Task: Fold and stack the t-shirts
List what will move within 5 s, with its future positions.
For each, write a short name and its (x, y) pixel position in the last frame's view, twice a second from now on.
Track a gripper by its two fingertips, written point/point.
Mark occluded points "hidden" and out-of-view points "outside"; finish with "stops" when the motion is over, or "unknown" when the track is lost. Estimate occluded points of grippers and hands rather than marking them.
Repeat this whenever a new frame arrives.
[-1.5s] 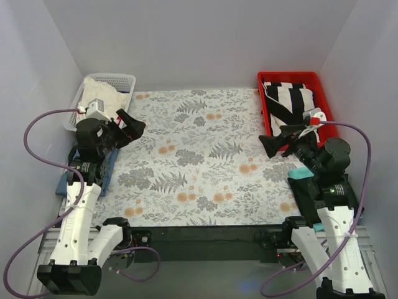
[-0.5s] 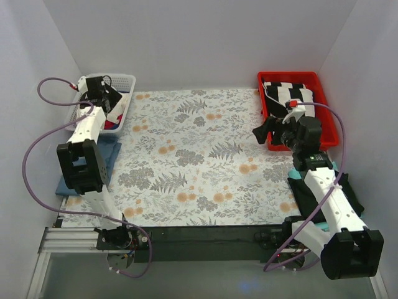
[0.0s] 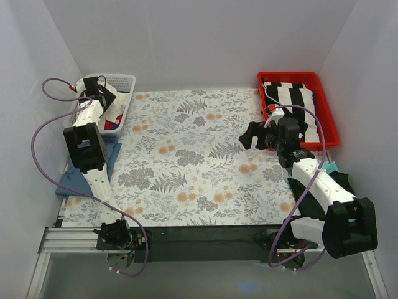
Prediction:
cream t-shirt: (104, 102) (106, 98) (108, 94) (133, 111) (171, 141) (185, 156) stops
robot's left gripper: (108, 111)/(108, 96) (107, 107)/(107, 107) (102, 83)/(102, 83) (153, 50)/(153, 50) (200, 92)/(200, 92) (239, 159)/(239, 159) (234, 142)/(246, 136) (183, 162)/(191, 152) (157, 181)/(161, 171) (148, 184)/(151, 173) (150, 178)/(150, 176)
robot's right gripper: (240, 137)/(258, 135) (237, 137)/(254, 135) (237, 135)/(254, 132) (246, 130)/(265, 127) (260, 130)/(282, 128) (270, 138)/(294, 139) (274, 142)/(298, 144) (259, 152)/(280, 149) (226, 157)/(246, 149) (224, 163)/(243, 155) (227, 165)/(247, 158)

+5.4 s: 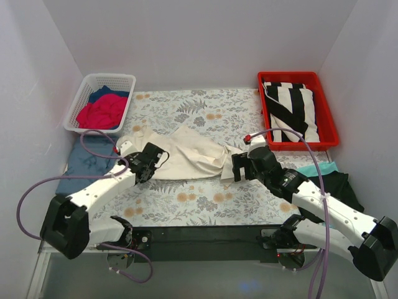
cream t-shirt: (185, 155) (187, 155) (187, 156) (179, 156) (162, 152) (157, 151) (163, 154) stops
robot's left gripper: (146, 170)/(146, 170) (129, 130)/(129, 130) (112, 132)/(112, 132) (95, 128)/(95, 128) (63, 128)/(63, 128) (101, 108)/(101, 108) (113, 112)/(113, 112) (113, 109)/(113, 109) (114, 109)/(114, 109) (114, 112)/(114, 112) (114, 113)/(114, 113)
robot's right gripper: (233, 168)/(254, 163) (240, 172)/(247, 170) (224, 166)/(237, 162) (231, 167)/(231, 167) (242, 161)/(242, 161) (240, 146)/(240, 146) (237, 126)/(241, 125) (235, 130)/(242, 128) (230, 144)/(236, 142) (236, 147)/(241, 143) (233, 147)/(238, 144)

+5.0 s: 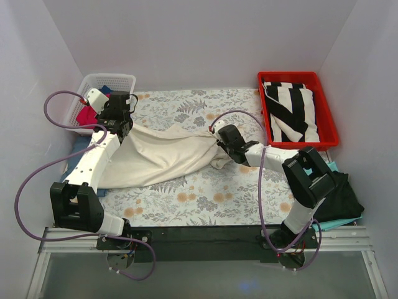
cream t-shirt: (164, 154) (165, 155) (165, 155) (165, 155) (165, 155) (166, 153) (170, 141) (185, 124) (203, 122) (196, 137) (189, 118)
robot's left gripper: (114, 113)/(114, 113) (115, 115)/(115, 115) (114, 115)/(114, 115) (115, 115)/(115, 115) (115, 116)/(115, 116) (115, 116)/(115, 116) (107, 95)/(107, 95) (87, 67)/(87, 67) (90, 66)/(90, 66) (88, 55)/(88, 55) (122, 66)/(122, 66)
robot's right gripper: (233, 148)/(238, 144) (232, 148)/(236, 144) (228, 146)/(231, 142) (226, 147)/(230, 143) (227, 146)/(230, 143) (232, 141)/(232, 141) (257, 119)/(257, 119) (295, 69)/(295, 69) (321, 62)/(321, 62) (301, 46)/(301, 46) (264, 37)/(264, 37)

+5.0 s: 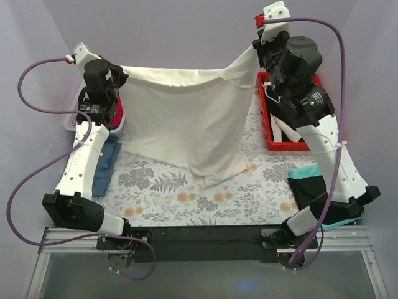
cream t-shirt: (189, 116) (216, 94) (209, 137) (188, 171) (191, 153) (196, 145) (196, 146) (196, 146) (196, 146) (196, 148) (194, 153)
robot's left gripper: (121, 65)/(121, 65) (85, 65)/(85, 65) (78, 55)/(78, 55) (130, 115)/(130, 115) (134, 102)/(134, 102) (133, 87)/(133, 87) (132, 93)/(135, 80) (139, 118)/(142, 104) (144, 154)/(147, 140) (143, 157)/(145, 143) (140, 167)/(140, 153)
robot's right gripper: (267, 36)/(267, 36) (335, 54)/(335, 54) (347, 24)/(347, 24) (233, 80)/(233, 80) (234, 71)/(234, 71) (237, 73)/(237, 73) (235, 77)/(253, 71) (233, 129)/(249, 124) (231, 156)/(247, 152) (238, 166)/(255, 164) (249, 177)/(266, 176)

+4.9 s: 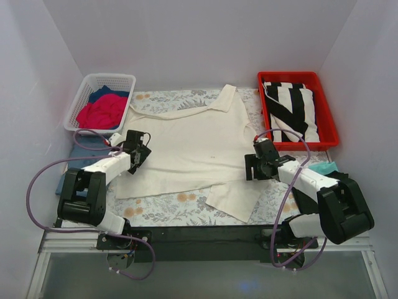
cream t-shirt: (194, 153) (194, 155) (193, 155) (194, 156) (197, 159) (203, 166) stops
robot's left gripper: (140, 166)/(141, 152) (139, 161)/(140, 146) (139, 151)/(140, 136) (139, 151)/(141, 136) (140, 155)/(141, 140) (138, 162)/(138, 147) (145, 135)/(147, 121) (154, 114)/(154, 104) (150, 106)/(150, 97) (150, 107)/(151, 99) (149, 108)/(149, 105)
robot's right gripper: (249, 176)/(266, 175) (251, 178)/(267, 178) (245, 161)/(261, 160) (243, 169)/(258, 168) (249, 174)/(265, 176) (255, 192)/(270, 194) (244, 151)/(261, 151) (236, 134)/(251, 133) (233, 139)/(247, 137) stops

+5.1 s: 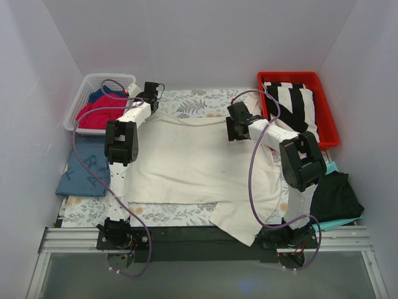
cream t-shirt: (203, 166) (203, 166) (203, 166) (203, 165) (201, 164) (202, 165) (202, 166) (202, 166) (202, 166) (202, 160) (202, 155)
robot's left gripper: (149, 108)/(149, 105) (149, 109)/(150, 105) (149, 110)/(149, 110) (142, 105)/(142, 105) (130, 99)/(130, 99) (131, 122)/(131, 122) (131, 124)/(131, 124) (131, 124)/(131, 124) (131, 123)/(131, 123) (127, 110)/(127, 110) (125, 99)/(125, 99)
robot's right gripper: (234, 137)/(247, 135) (234, 137)/(247, 136) (233, 138)/(247, 137) (233, 128)/(246, 127) (241, 100)/(255, 101) (236, 102)/(247, 103) (244, 89)/(255, 91) (244, 96)/(252, 97) (247, 97)/(247, 97) (250, 92)/(250, 92) (258, 62)/(258, 62)

